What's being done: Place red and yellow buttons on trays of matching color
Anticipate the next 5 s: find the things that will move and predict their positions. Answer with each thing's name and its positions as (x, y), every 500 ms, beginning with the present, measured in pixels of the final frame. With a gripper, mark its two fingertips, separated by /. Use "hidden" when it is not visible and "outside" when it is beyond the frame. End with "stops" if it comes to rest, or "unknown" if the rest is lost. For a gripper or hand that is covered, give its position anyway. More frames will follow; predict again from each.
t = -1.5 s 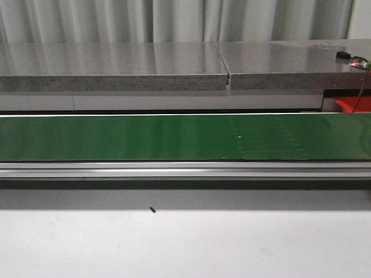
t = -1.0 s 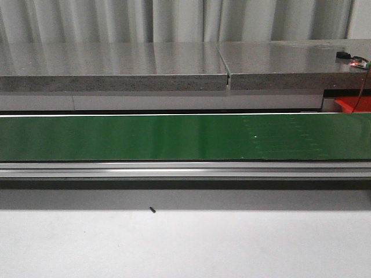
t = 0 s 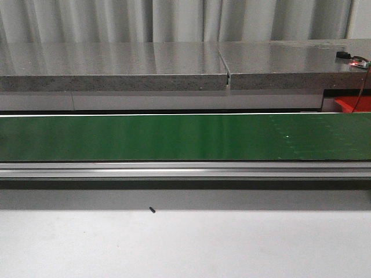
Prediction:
red push button: hidden hidden hidden hidden hidden (9, 117) (21, 116) (32, 115) (47, 115) (63, 115) (80, 115)

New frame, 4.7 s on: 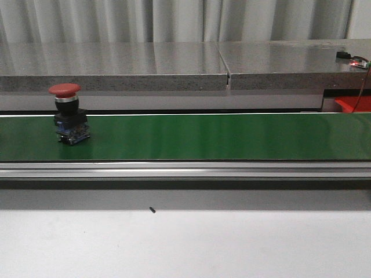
red push button: (70, 115) (87, 114) (105, 114) (123, 114) (140, 114) (156, 114) (172, 114) (189, 114) (207, 114) (225, 110) (251, 91)
yellow push button: hidden hidden hidden hidden (6, 121) (14, 117) (25, 115) (41, 114) (57, 114) (74, 114) (91, 114)
robot's right gripper: outside outside outside outside outside outside outside (338, 38)/outside (237, 61)/(271, 62) (214, 89)/(245, 87) (226, 102)/(244, 100)

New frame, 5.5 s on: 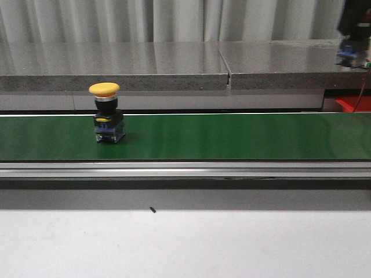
yellow push button: (108, 113) (124, 113) (139, 113) (155, 113) (172, 113) (189, 113) (207, 112) (223, 112) (240, 112) (282, 73) hidden
robot's right gripper: (345, 28)/(364, 32) outside outside outside outside (335, 42)/(366, 47) (247, 70)/(277, 70) (227, 91)/(256, 90) (228, 98)/(245, 97) (273, 56)/(292, 58) outside

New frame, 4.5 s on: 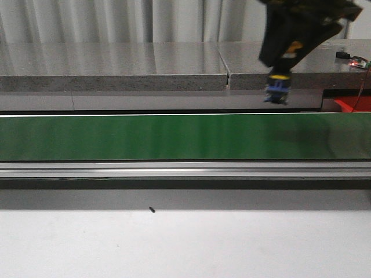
robot's right gripper: (273, 56)/(292, 58) outside outside outside outside outside outside stops

